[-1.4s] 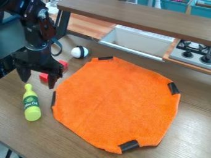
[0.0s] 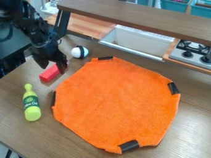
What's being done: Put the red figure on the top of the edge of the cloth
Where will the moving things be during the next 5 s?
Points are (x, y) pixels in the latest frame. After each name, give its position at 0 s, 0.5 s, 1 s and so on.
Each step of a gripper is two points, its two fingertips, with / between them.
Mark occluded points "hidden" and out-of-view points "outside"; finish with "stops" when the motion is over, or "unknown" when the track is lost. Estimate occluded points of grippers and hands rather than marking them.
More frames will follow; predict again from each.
red rectangular block: (53, 71) (53, 71) (53, 71) (53, 71) (55, 69) (61, 66) (78, 76) (94, 93) (111, 111) (118, 118) (123, 123)
black robot gripper: (44, 69)/(62, 74) (42, 66)/(60, 71) (43, 68)/(61, 73) (45, 71)/(61, 76) (48, 69)/(60, 73) (54, 66)/(65, 71) (71, 75)/(81, 81) (90, 93)/(98, 100) (108, 111)/(116, 119) (115, 117)/(122, 125) (119, 120)/(126, 129)

